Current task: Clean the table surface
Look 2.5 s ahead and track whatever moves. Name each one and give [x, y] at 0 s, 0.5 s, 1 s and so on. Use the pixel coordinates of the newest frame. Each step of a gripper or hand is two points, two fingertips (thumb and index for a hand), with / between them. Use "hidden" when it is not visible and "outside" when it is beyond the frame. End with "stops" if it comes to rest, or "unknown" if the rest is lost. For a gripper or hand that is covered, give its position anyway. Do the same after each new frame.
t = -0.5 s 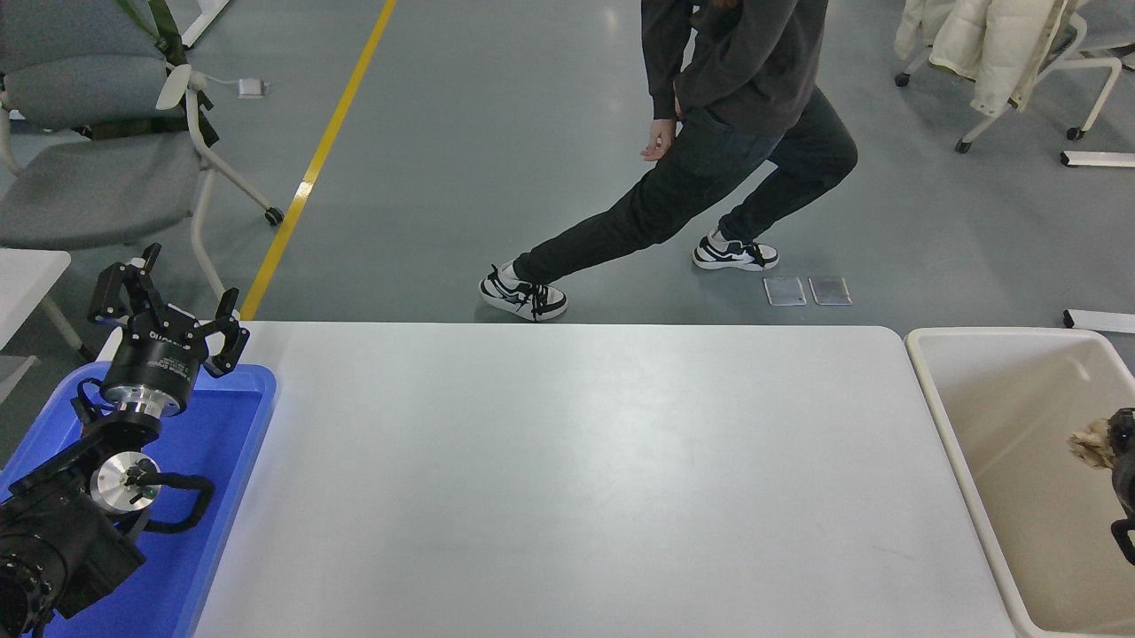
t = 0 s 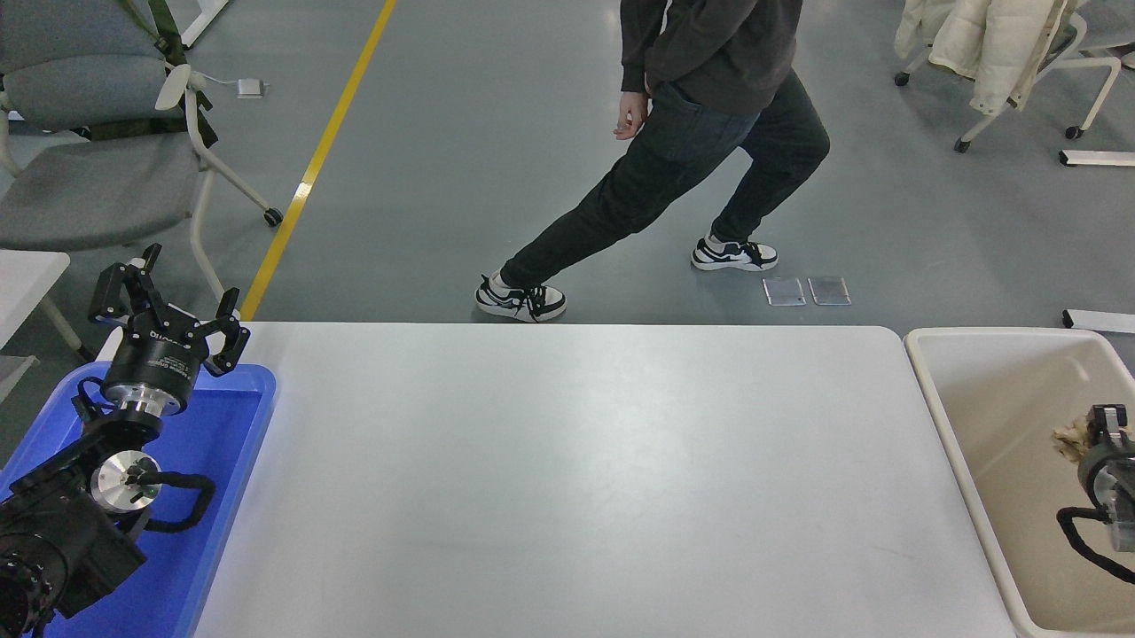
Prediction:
human hand: [631, 131]/[621, 138] [561, 90]/[549, 92] outside outside outside outside
robot's right gripper: [1098, 405]/[1103, 473] [1123, 400]/[1125, 471] [1121, 344]/[1097, 411] [1056, 262]/[993, 317] [946, 253]/[881, 301] [918, 254]/[854, 299]

